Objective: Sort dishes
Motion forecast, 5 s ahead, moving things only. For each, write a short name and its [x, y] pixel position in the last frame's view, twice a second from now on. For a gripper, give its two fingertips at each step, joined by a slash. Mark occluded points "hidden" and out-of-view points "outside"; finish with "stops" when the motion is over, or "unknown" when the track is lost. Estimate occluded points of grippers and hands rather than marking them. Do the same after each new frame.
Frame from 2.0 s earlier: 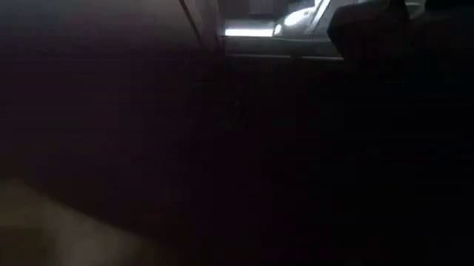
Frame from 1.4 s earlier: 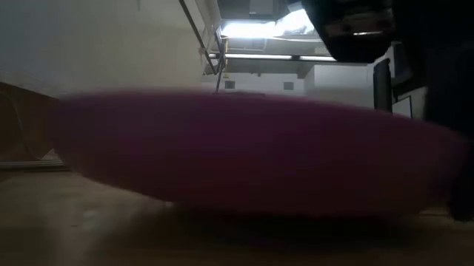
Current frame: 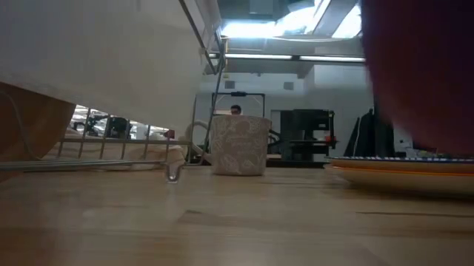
pink plate: [437, 53] [448, 1] hidden hidden hidden hidden hidden hidden hidden hidden hidden

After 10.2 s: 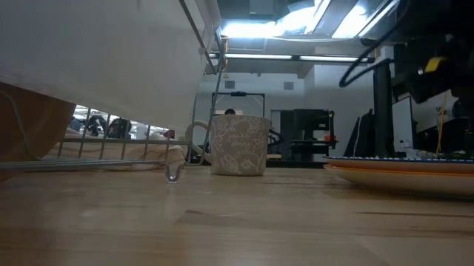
blue striped plate: [416, 168] [410, 166] [407, 164] [407, 165] [407, 164] [402, 161] [398, 160] [396, 159] [395, 159] [392, 159] [368, 156]
orange patterned plate: [416, 181] [416, 181] [414, 182] [413, 182] [413, 182] [411, 182] [409, 182] [407, 183] [406, 183] [404, 183] [382, 184]
left gripper: outside outside outside outside outside outside outside outside [347, 28]/[350, 1] [335, 52]/[341, 23] [335, 52]/[340, 23]
right gripper: [471, 144]/[473, 170] [471, 144]/[473, 170] [470, 146]/[473, 171] [466, 149]/[472, 173] [460, 153]/[469, 175] [452, 154]/[462, 176] [446, 154]/[457, 176] [441, 154]/[453, 176] [440, 154]/[453, 176] [433, 154]/[448, 176] [415, 152]/[436, 175]

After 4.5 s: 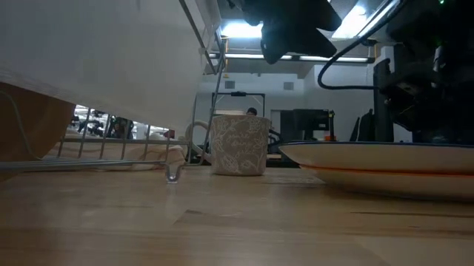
blue striped plate: [392, 159] [368, 156] [345, 154] [328, 153] [340, 160] [319, 140] [302, 122] [291, 112] [281, 99] [298, 99] [338, 117]
orange patterned plate: [404, 183] [382, 184] [360, 186] [342, 187] [340, 188] [327, 189] [316, 189] [307, 189] [291, 188] stops
left gripper: [335, 52]/[341, 23] [335, 52]/[340, 23] [334, 52]/[339, 22] [334, 50]/[338, 19] [335, 39]/[337, 5] [335, 42]/[334, 9] [333, 44]/[332, 10] [334, 45]/[332, 12] [334, 46]/[333, 13] [334, 46]/[334, 13] [337, 42]/[340, 8]
right gripper: [433, 154]/[448, 176] [415, 152]/[436, 175] [396, 149]/[424, 175] [382, 149]/[414, 175] [385, 157]/[411, 176] [378, 132]/[402, 155] [373, 113]/[395, 135] [366, 111]/[384, 133] [359, 109]/[374, 131] [373, 107]/[390, 129] [404, 111]/[420, 132]

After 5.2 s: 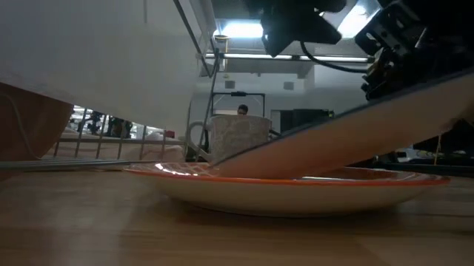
blue striped plate: [359, 132] [363, 140] [355, 96] [352, 31] [354, 15] [354, 7] [354, 12] [350, 6] [321, 1] [311, 0] [271, 2]
left gripper: [341, 38]/[345, 4] [341, 50]/[355, 28] [327, 70]/[343, 50] [318, 75]/[333, 41] [321, 59]/[330, 26] [321, 52]/[327, 18] [322, 48]/[326, 20] [325, 39]/[327, 22] [323, 11]/[324, 4] outside outside
right gripper: [422, 115]/[437, 134] [422, 126]/[437, 144] [422, 89]/[433, 109] [411, 48]/[420, 65] [404, 31]/[411, 50] [381, 18]/[374, 49] [381, 15]/[373, 49] [378, 11]/[370, 46] outside outside [374, 0]/[389, 1]

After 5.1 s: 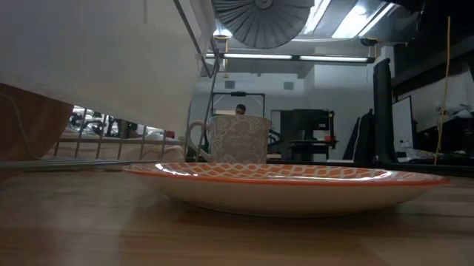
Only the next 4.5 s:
right gripper: [374, 0]/[389, 1] [341, 11]/[352, 0] [300, 2]/[313, 13] [295, 2]/[304, 10] [298, 9]/[304, 19] [299, 5]/[306, 12] [300, 1]/[309, 4] outside outside outside

